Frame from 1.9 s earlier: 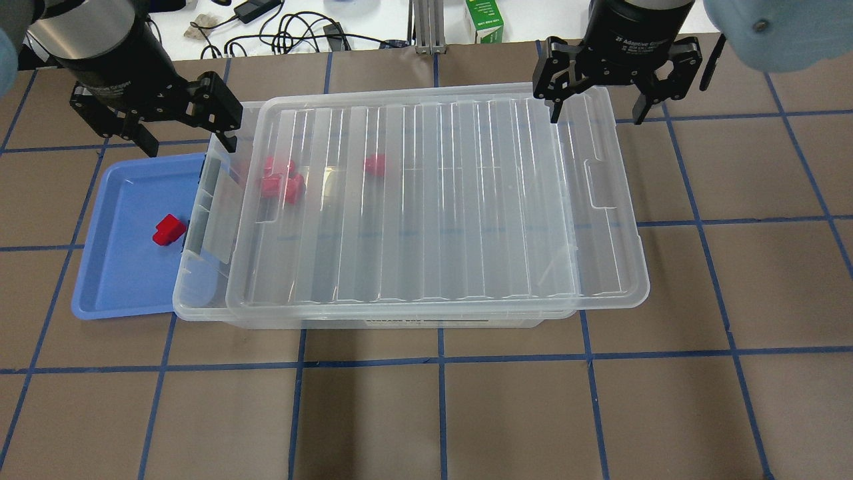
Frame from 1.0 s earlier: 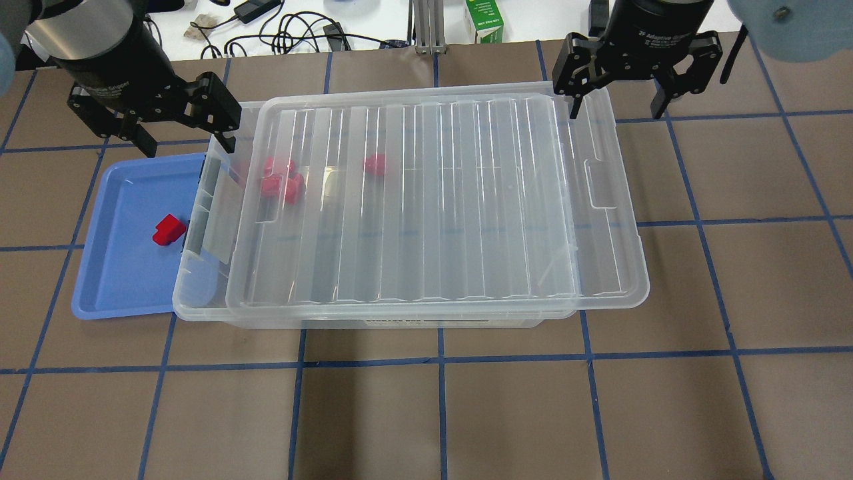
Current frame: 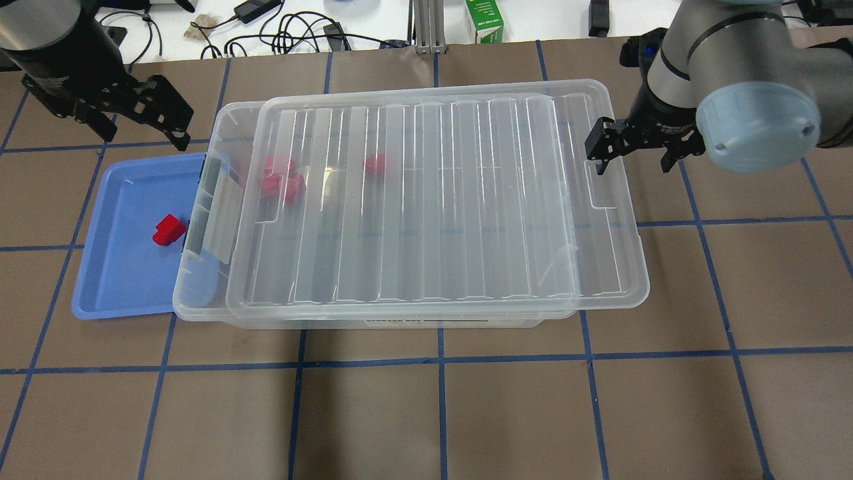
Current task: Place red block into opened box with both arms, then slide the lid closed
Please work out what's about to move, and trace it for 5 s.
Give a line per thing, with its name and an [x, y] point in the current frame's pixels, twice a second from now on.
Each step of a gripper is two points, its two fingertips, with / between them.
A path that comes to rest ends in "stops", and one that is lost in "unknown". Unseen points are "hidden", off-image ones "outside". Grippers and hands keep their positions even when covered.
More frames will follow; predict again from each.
red block: [169, 229] [169, 229] [169, 229] [169, 229] [169, 229] [169, 229] [168, 224] [138, 188] [123, 159] [201, 142] [239, 180]
clear plastic lid: [435, 196] [445, 196] [455, 196] [468, 195] [488, 194] [529, 193] stops
robot's left gripper: [114, 137]/[182, 145] [70, 161]/[121, 171] [95, 196]/[134, 208] [126, 211]/[162, 222] [141, 220]/[172, 229] [154, 230]/[180, 238] [161, 233]/[177, 237] [136, 200]/[149, 204] [125, 149]/[141, 152] [192, 148]/[212, 148] [241, 189]/[260, 187]
robot's right gripper: [602, 164]/[661, 162] [605, 175]/[663, 173] [624, 180]/[683, 174] [645, 180]/[706, 171] [680, 178]/[743, 171] [708, 179]/[772, 175] [713, 176]/[778, 172] [711, 157]/[777, 154] [668, 115]/[734, 117] [587, 114]/[654, 123] [582, 117]/[650, 126]

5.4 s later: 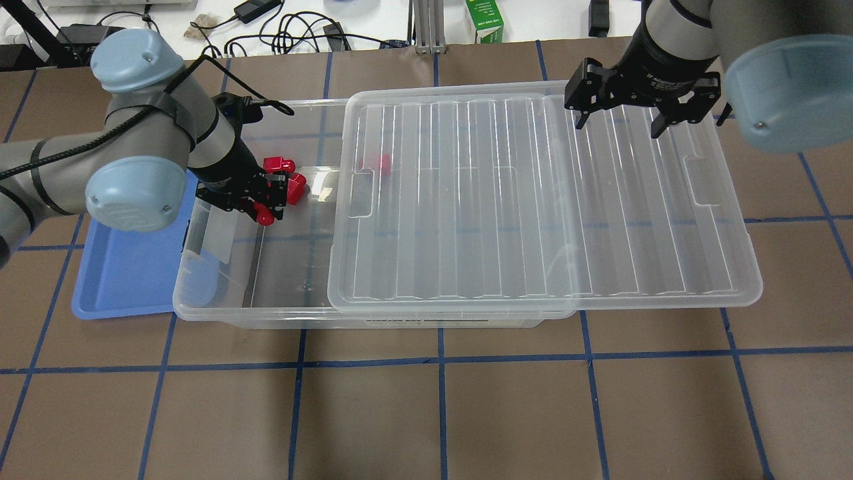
red block: [264, 209] [273, 226] [282, 242] [289, 255] stops
robot's left gripper: [260, 215]/[279, 213] [270, 237]/[288, 236] [278, 254]/[296, 253] [267, 242]/[300, 239] [230, 192]/[284, 187] [196, 161]/[259, 156] [187, 162]/[253, 157] stops
robot's right gripper: [582, 119]/[650, 127] [582, 120]/[650, 128] [582, 121]/[649, 129] [582, 122]/[650, 129] [582, 122]/[650, 130] [585, 124]/[653, 132] [642, 125]/[710, 131] [721, 159]/[785, 161] [751, 184]/[819, 180] [752, 199]/[819, 192] [720, 198]/[781, 192]

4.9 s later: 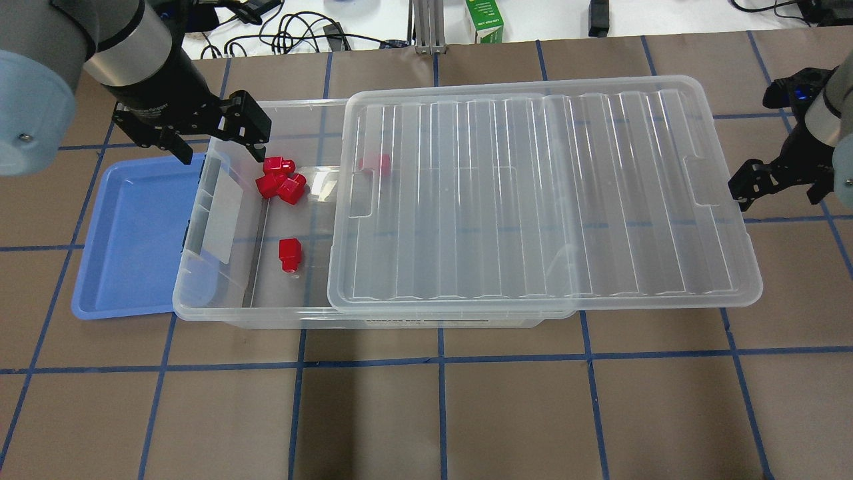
clear plastic lid: [534, 193] [477, 195] [430, 196] [407, 197] [399, 197] stops
robot's right gripper: [725, 198]/[787, 192] [677, 192]/[736, 186] [629, 191]/[687, 185] [597, 191]/[654, 186] [595, 165]/[654, 160] [563, 130]/[631, 128] [547, 132]/[617, 132] stops

